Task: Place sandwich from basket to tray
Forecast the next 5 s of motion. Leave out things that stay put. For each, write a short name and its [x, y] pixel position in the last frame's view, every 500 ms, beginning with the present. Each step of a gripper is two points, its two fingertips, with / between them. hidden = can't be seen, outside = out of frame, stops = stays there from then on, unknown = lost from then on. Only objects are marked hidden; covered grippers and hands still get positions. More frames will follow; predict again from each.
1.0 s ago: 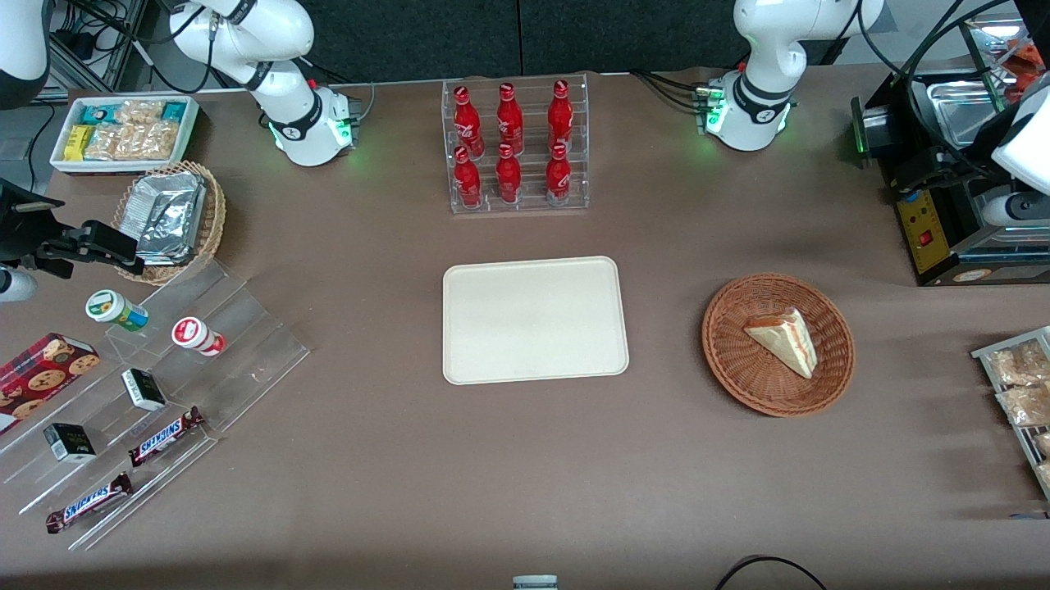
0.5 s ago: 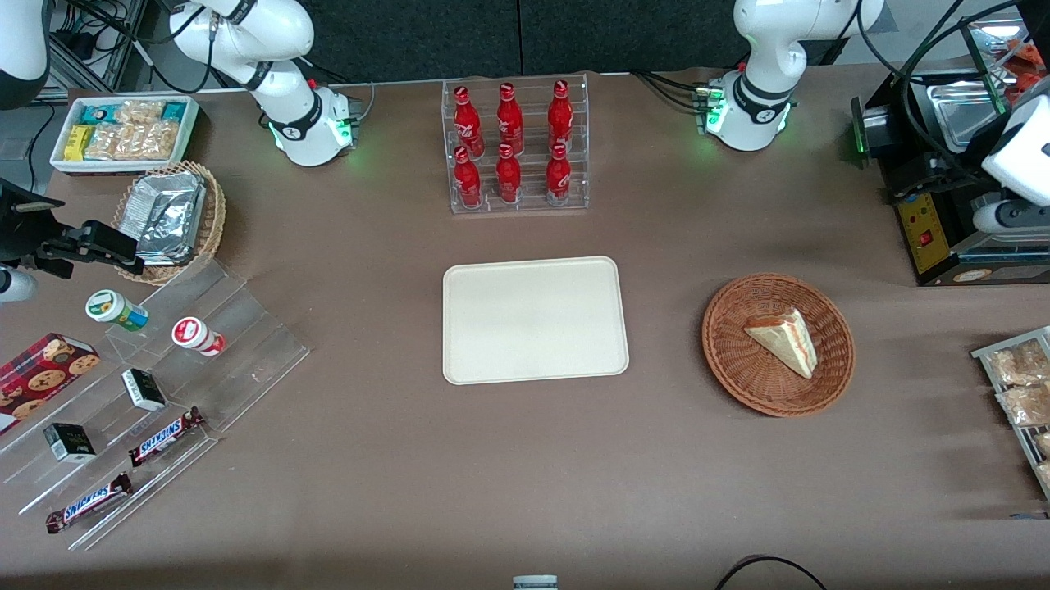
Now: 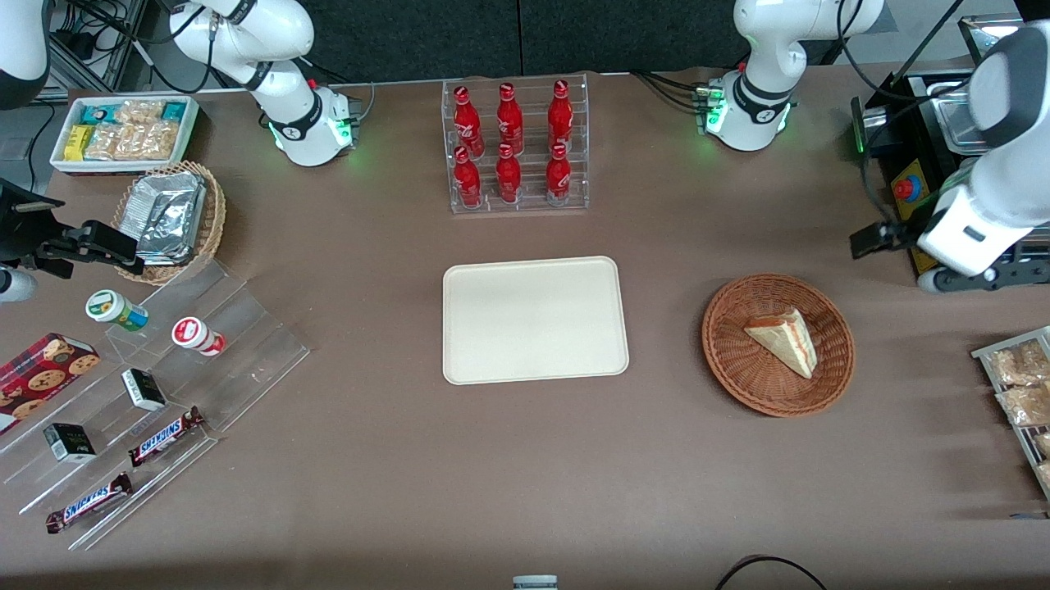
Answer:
triangular sandwich: [786, 339] [786, 339] [786, 339] [786, 339] [786, 339] [788, 343] [756, 319] [681, 287] [599, 279] [548, 290] [539, 306]
gripper: [858, 252]/[918, 245] [818, 302]/[859, 276] [802, 318]/[830, 286] [786, 331]/[810, 299] [775, 337]/[799, 307] [782, 336]/[791, 324] [772, 310]/[776, 305] [675, 263]/[682, 259] [591, 243]/[598, 242] [545, 258]/[552, 257] [533, 281]/[539, 280]

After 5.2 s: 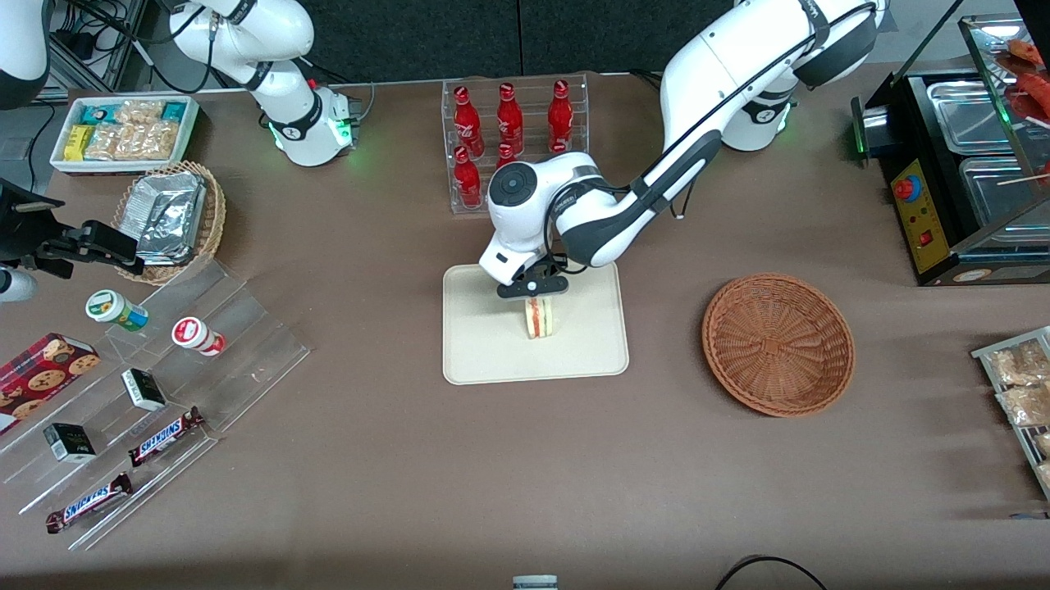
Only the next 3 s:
gripper: [533, 284]/[540, 283] [533, 289]/[540, 288] [519, 292]/[554, 286] [532, 276]/[579, 260] [623, 243]/[678, 220] [754, 218]/[820, 202] [862, 201]/[935, 195]

